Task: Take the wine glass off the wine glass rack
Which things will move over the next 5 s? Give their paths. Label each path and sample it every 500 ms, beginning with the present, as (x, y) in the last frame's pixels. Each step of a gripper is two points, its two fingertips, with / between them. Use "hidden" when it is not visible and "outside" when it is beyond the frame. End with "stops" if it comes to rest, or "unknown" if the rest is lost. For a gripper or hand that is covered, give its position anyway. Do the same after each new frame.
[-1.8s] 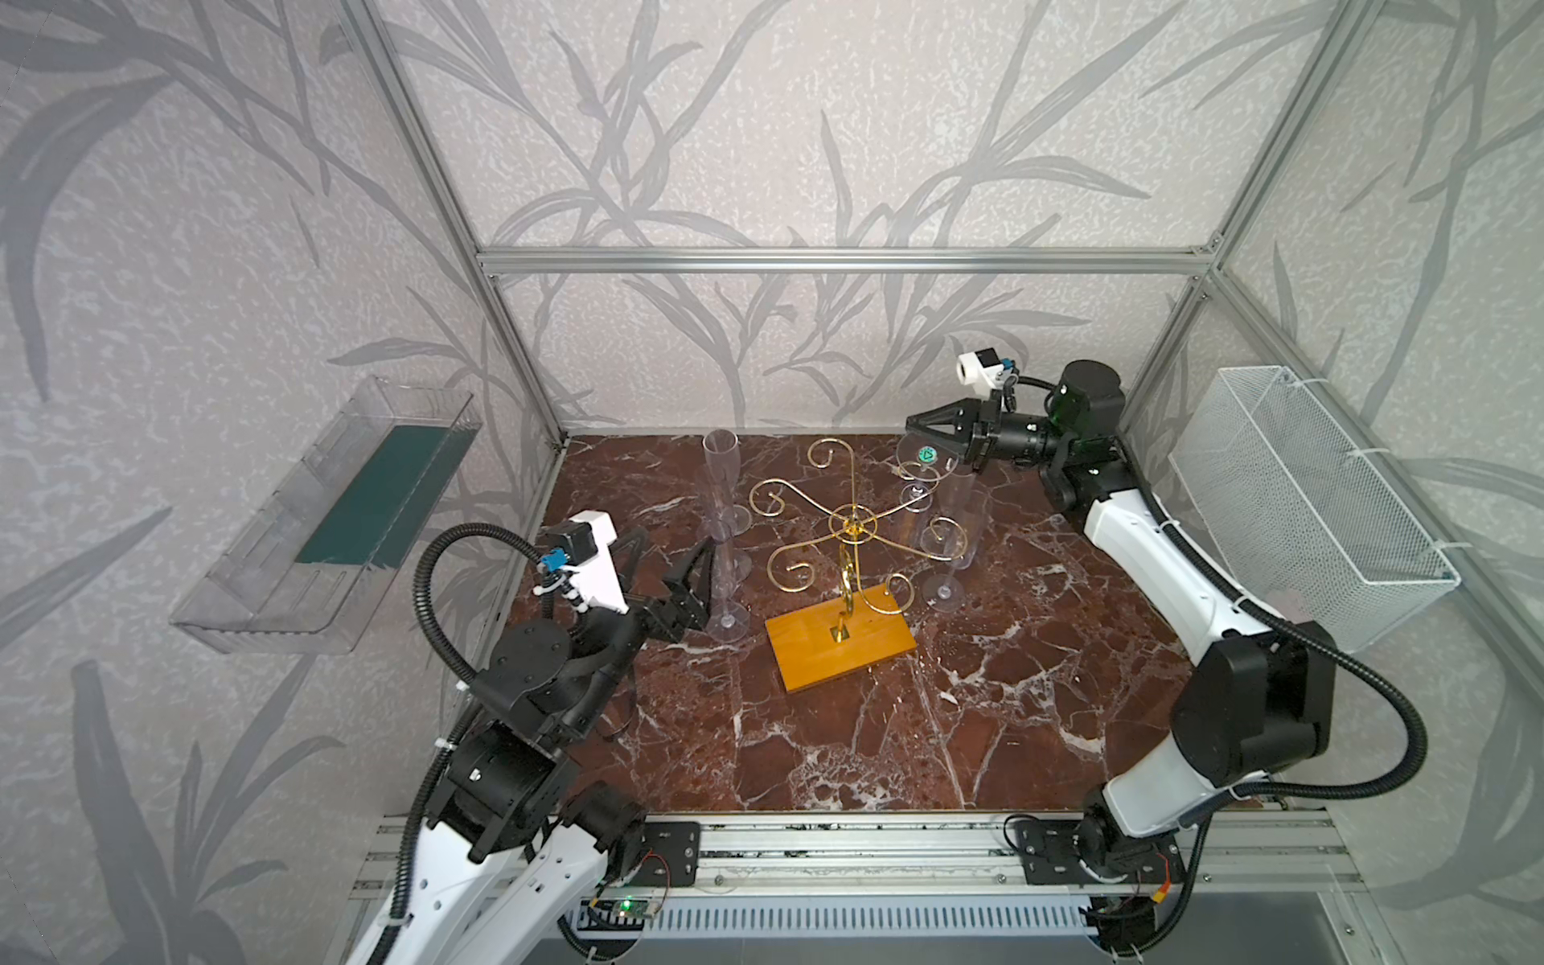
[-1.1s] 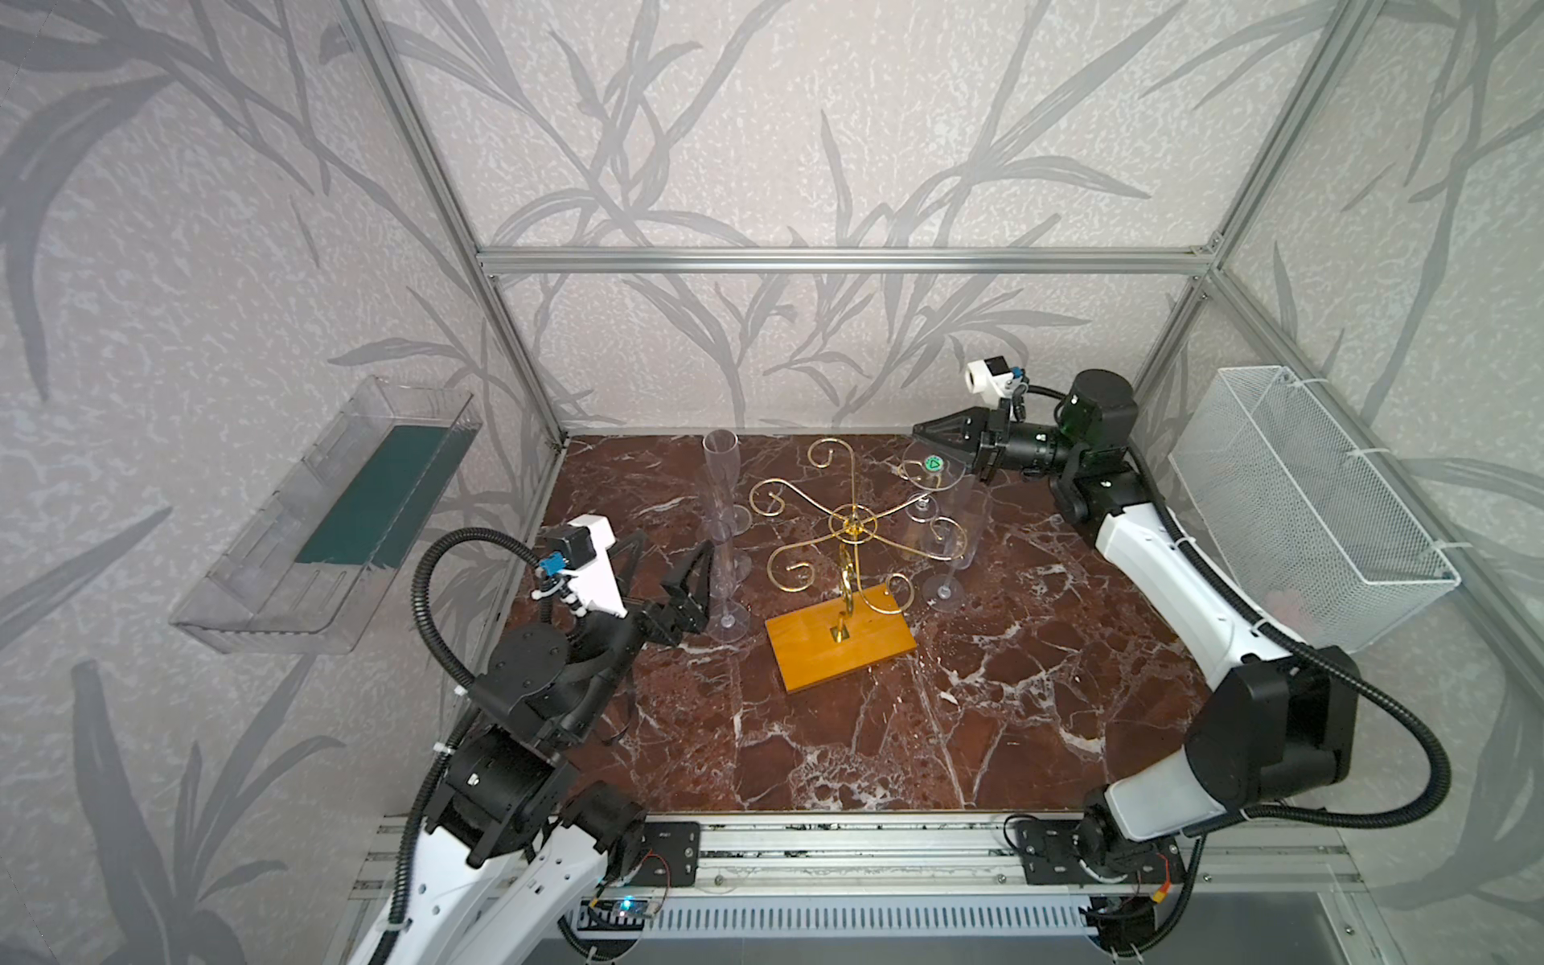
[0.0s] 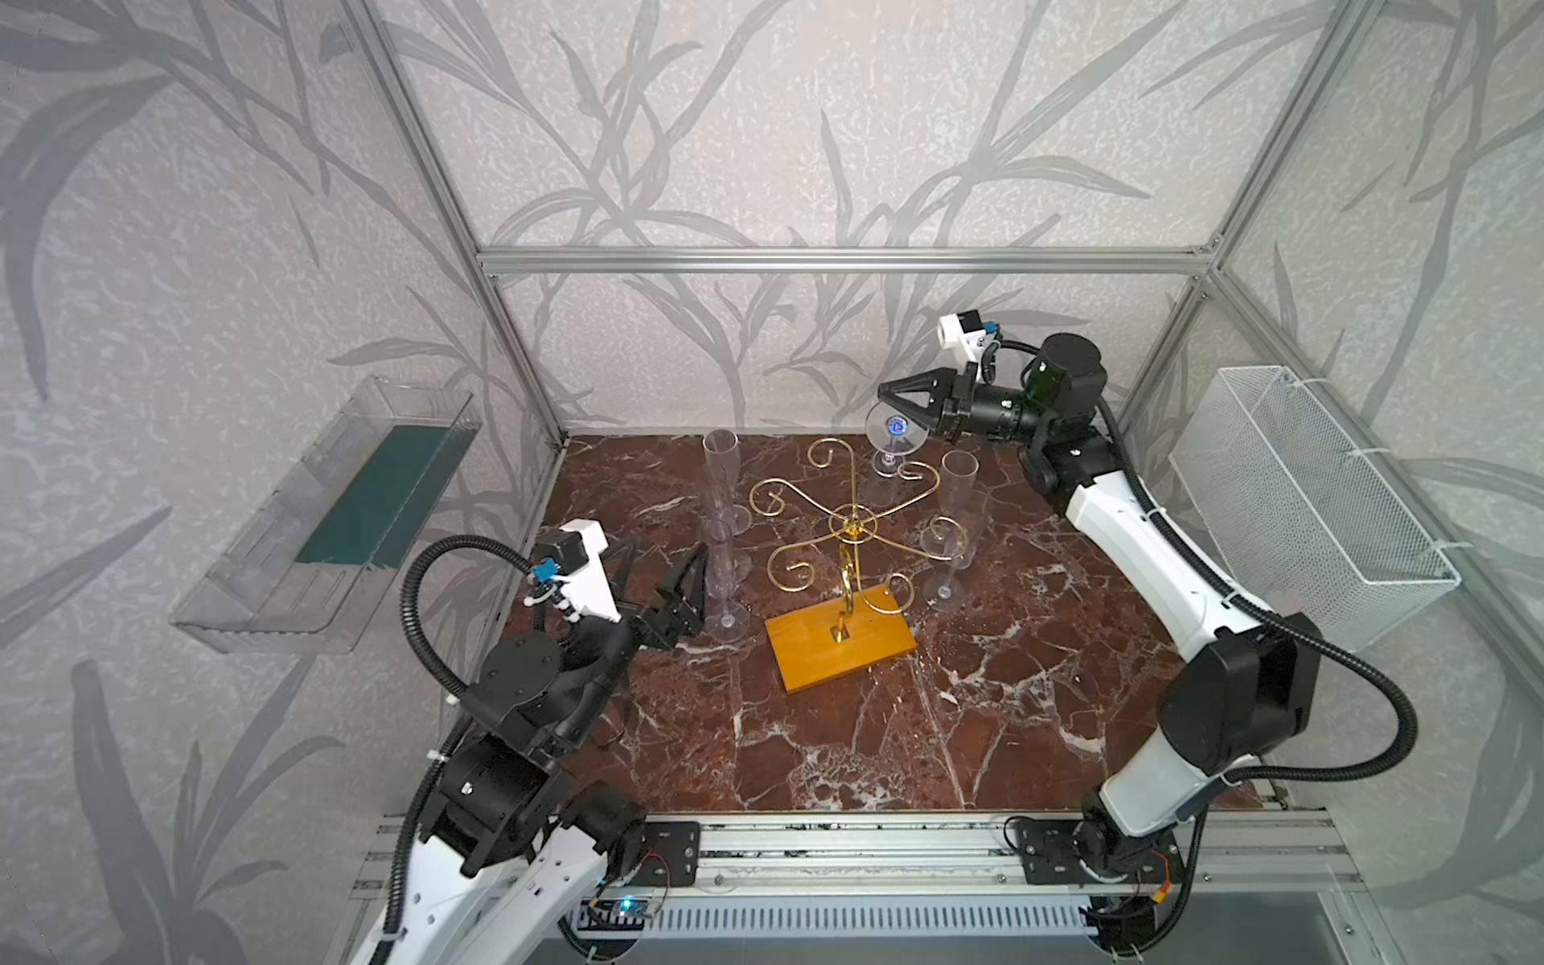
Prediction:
clear wine glass: (890, 449) (893, 425) (919, 393) (941, 388) (919, 398) (906, 412) (895, 420) (887, 423) (874, 425) (839, 425) (825, 432)
robot's left gripper: (642, 537)/(704, 545) (643, 538)/(704, 545) (689, 518)/(736, 521) (724, 482)/(752, 478) (786, 466)/(804, 457) (859, 483)/(871, 486) (905, 499)/(911, 501) (914, 501)/(914, 501) (881, 499)/(883, 500) (812, 484)/(815, 487) (804, 482)/(807, 485)
robot's right gripper: (880, 389)/(880, 390) (885, 369)/(885, 370) (915, 350)/(914, 350) (937, 383)/(937, 381) (910, 470)/(910, 466) (872, 543)/(872, 538) (876, 563)/(876, 559) (871, 575)/(871, 571) (875, 617)/(875, 539) (908, 537)/(920, 456) (885, 484)/(898, 414)

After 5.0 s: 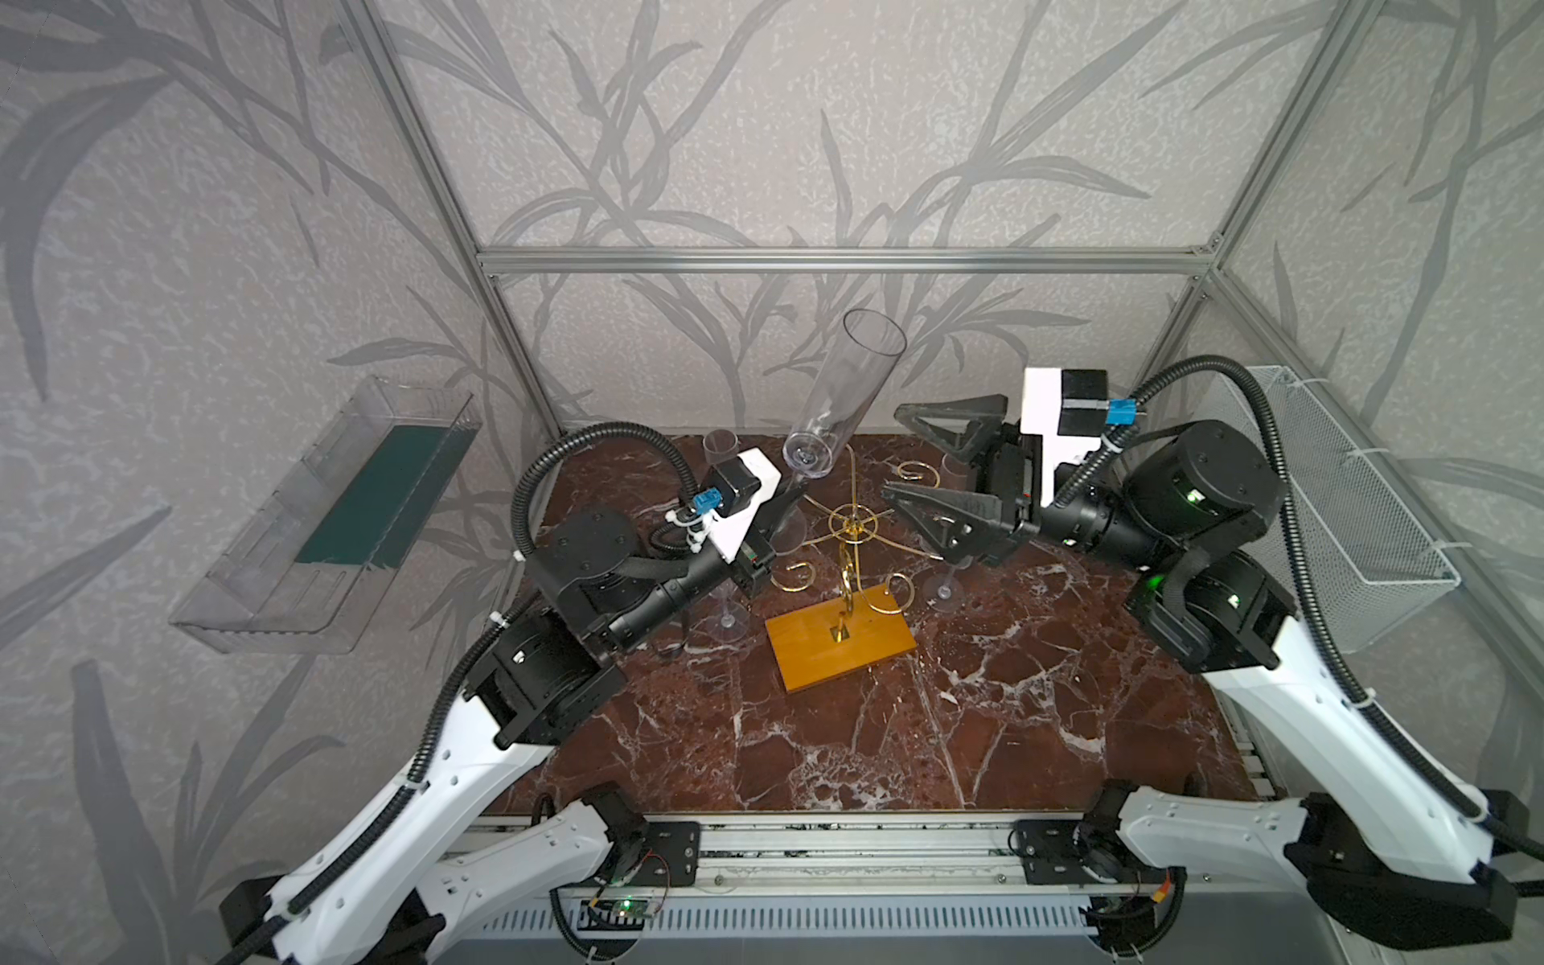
clear wine glass: (825, 432) (835, 444) (842, 449) (837, 451) (864, 405) (946, 386) (1011, 446) (1035, 530) (1003, 589) (982, 604) (965, 608)
robot's left gripper: (804, 482)/(807, 485) (808, 486)/(810, 490) (809, 490)/(812, 494) (787, 474)/(823, 520) (762, 484)/(802, 531) (758, 484)/(798, 531) (758, 487)/(798, 532) (751, 488)/(792, 531) stops
robot's right gripper: (885, 484)/(898, 414) (846, 443)/(860, 384) (849, 417)/(857, 383) (842, 421)/(853, 385) (859, 390)/(882, 349) (914, 386)/(945, 350) (999, 438)/(1033, 412) (1018, 521)/(1050, 501) (986, 579)/(1013, 565) (965, 587)/(990, 576) (955, 585)/(980, 575)

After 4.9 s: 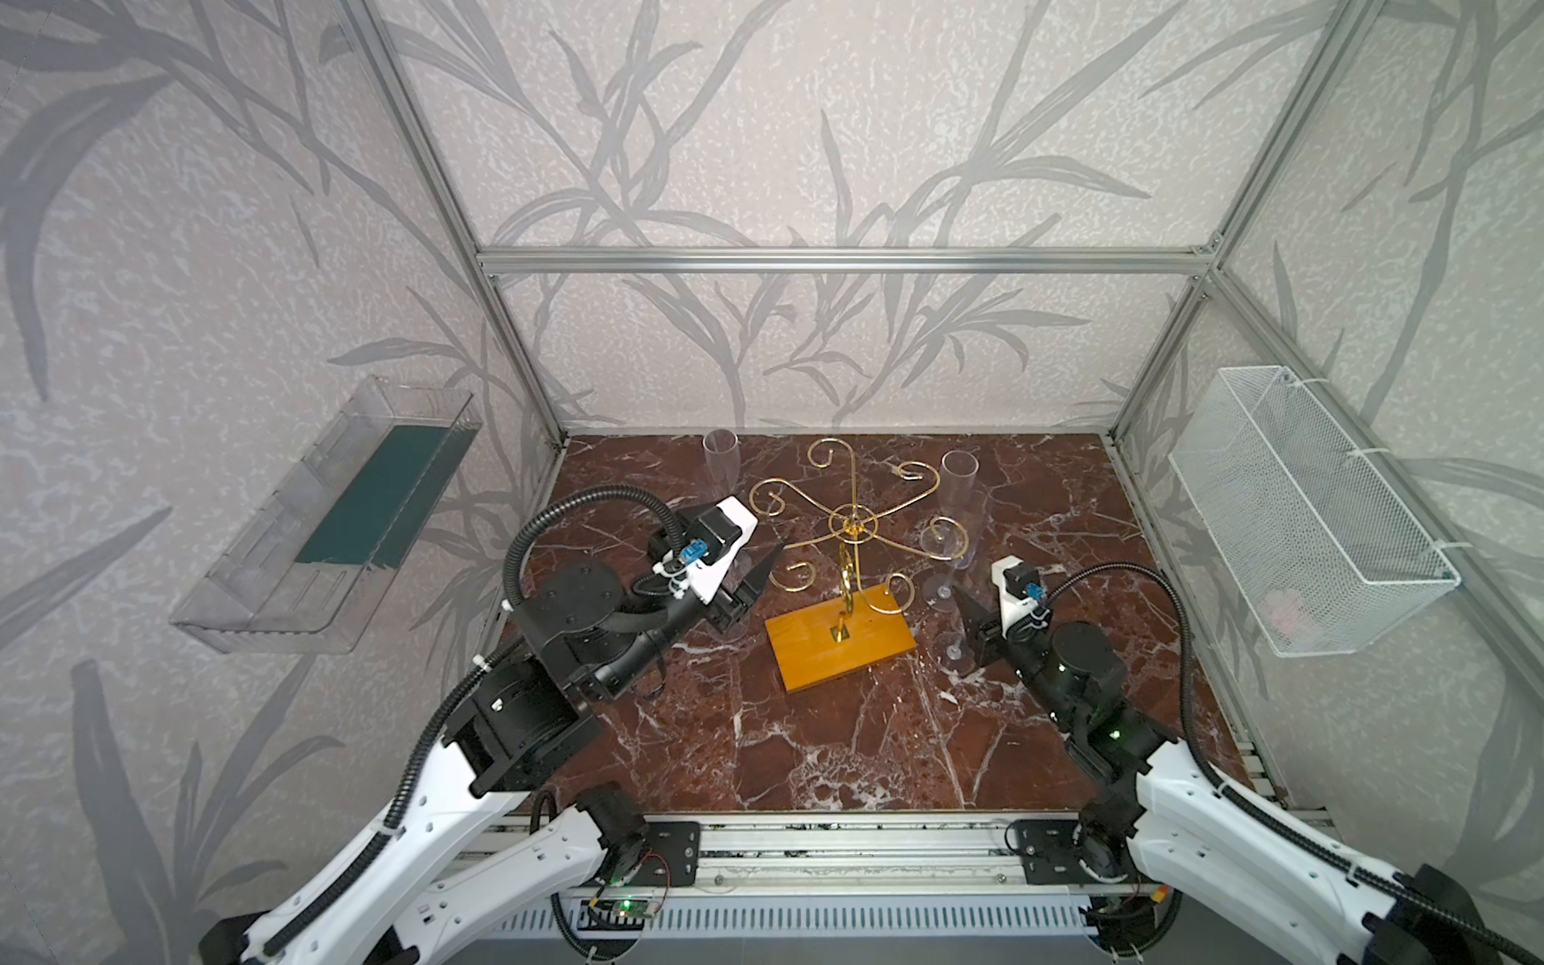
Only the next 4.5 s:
robot's left gripper: (746, 498)/(787, 539) (746, 498)/(787, 539) (742, 496)/(784, 536) (749, 488)/(791, 530) (683, 416)/(744, 454) (537, 470)/(602, 472) (540, 543)/(596, 531) (586, 559)/(646, 550) (620, 571)/(676, 569) (614, 557)/(671, 553)
robot's right gripper: (956, 586)/(981, 575) (951, 587)/(983, 573) (954, 584)/(1003, 561) (980, 535)/(1048, 487) (1012, 428)/(1091, 383) (1101, 464)/(1177, 456) (1063, 539)/(1126, 537) (1011, 568)/(1065, 562) (990, 571)/(1043, 564) (984, 566)/(1037, 557)

